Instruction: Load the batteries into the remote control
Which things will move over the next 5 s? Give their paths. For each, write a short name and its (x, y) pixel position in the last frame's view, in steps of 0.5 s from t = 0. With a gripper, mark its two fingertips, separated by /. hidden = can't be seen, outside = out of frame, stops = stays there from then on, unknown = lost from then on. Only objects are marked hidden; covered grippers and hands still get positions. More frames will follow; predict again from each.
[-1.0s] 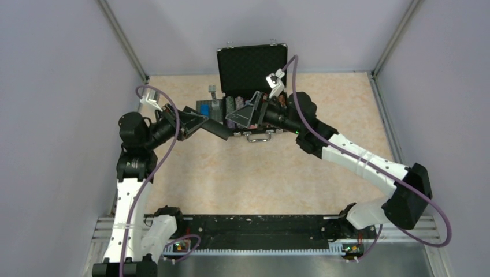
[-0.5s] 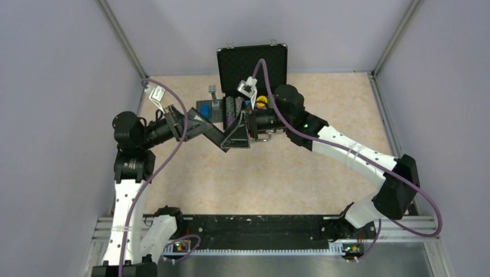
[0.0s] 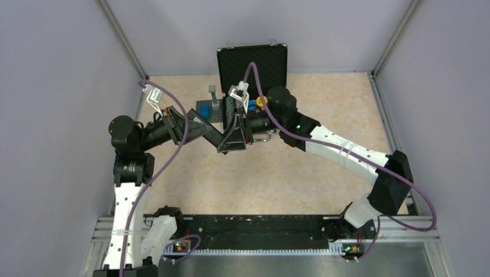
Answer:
black remote control: (209, 131) (208, 128) (205, 127) (205, 131) (205, 135) (205, 137) (205, 136) (203, 131) (203, 130) (231, 135) (270, 152)
left gripper: (211, 129)/(206, 129) (210, 125)/(205, 126) (203, 116)/(200, 123) (205, 121)/(200, 127) (207, 124)/(202, 131) (211, 126)/(205, 133) (214, 127)/(205, 137) (214, 125)/(205, 135) (214, 124)/(204, 134) (206, 124)/(197, 135) (199, 129)/(192, 141)
right gripper: (217, 150)/(222, 141) (214, 146)/(219, 140) (211, 144)/(216, 138) (211, 146)/(216, 141) (208, 150)/(214, 142) (202, 156)/(209, 142) (215, 148)/(219, 133) (215, 155)/(216, 138) (210, 156)/(211, 144) (231, 155)/(237, 145) (268, 166)/(276, 160)

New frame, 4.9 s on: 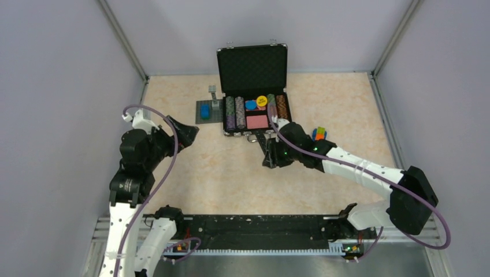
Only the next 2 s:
black remote control: (265, 149) (286, 161) (297, 166) stops
left gripper: (199, 129)/(192, 141) (200, 130)/(193, 142) (197, 133)/(191, 144) (191, 143)/(186, 154) (185, 158)/(182, 171)
right gripper: (263, 164)/(269, 156) (282, 174)/(293, 170) (292, 175)/(304, 172) (315, 167)/(323, 160) (364, 162)/(367, 145)

